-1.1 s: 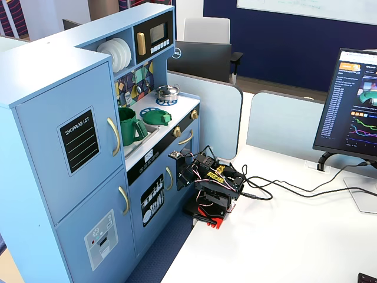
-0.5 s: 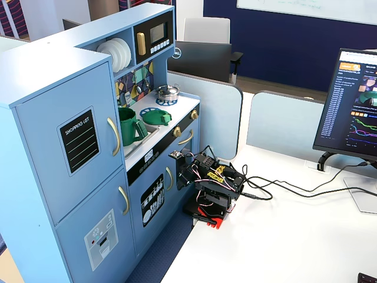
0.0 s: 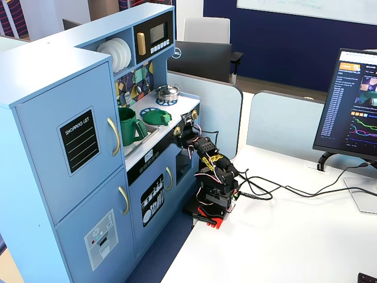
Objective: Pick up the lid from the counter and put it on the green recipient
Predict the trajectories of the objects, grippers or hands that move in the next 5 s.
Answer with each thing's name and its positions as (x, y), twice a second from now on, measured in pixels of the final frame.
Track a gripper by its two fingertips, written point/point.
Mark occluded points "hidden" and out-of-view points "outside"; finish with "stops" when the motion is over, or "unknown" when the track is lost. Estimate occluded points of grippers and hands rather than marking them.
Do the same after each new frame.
green lid: (157, 117) (157, 117) (157, 117) (157, 117) (153, 111) (138, 100) (128, 103) (125, 106) (124, 110) stops
black robot gripper: (178, 146)/(180, 145) (168, 136)/(174, 133) (157, 125)/(167, 121) (155, 120)/(163, 116) (157, 113)/(161, 110) (144, 101)/(148, 98) (134, 103)/(138, 100) (131, 107)/(135, 103) (128, 112)/(134, 107) (124, 115)/(134, 107) (145, 139)/(154, 131)

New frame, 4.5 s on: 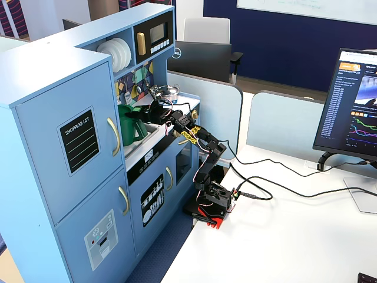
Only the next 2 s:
black robot gripper: (124, 115)/(134, 107) (145, 139)/(154, 131) (166, 163)/(174, 155) (177, 193)/(179, 188) (178, 192)/(180, 190)

